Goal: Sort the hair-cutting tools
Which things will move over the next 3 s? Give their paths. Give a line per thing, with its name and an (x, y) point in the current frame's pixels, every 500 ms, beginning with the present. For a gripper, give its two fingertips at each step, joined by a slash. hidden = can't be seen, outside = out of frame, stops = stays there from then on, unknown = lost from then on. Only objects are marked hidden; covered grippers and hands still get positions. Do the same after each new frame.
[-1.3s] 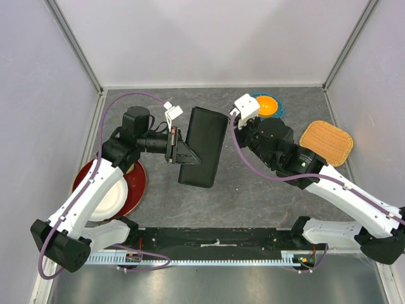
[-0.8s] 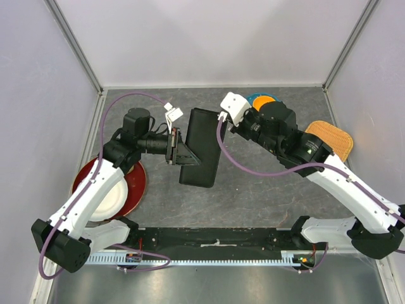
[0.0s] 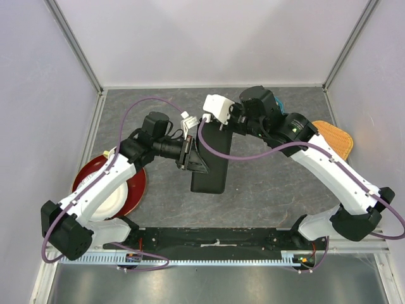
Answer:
black zippered case: (212, 156) (218, 161) (212, 163) (208, 150) (202, 145) (196, 149) (196, 149)
robot's left gripper: (208, 171)/(210, 172) (214, 176)/(215, 177) (209, 178)/(211, 179) (198, 154)/(201, 153) (198, 155)/(206, 152) (165, 141)/(184, 139) (161, 146)/(181, 143)
robot's right gripper: (228, 115)/(228, 115) (221, 123)/(221, 123) (225, 113)/(238, 96) (245, 124)/(270, 119) (238, 135)/(261, 133) (241, 136)/(265, 134) (251, 127)/(275, 131)

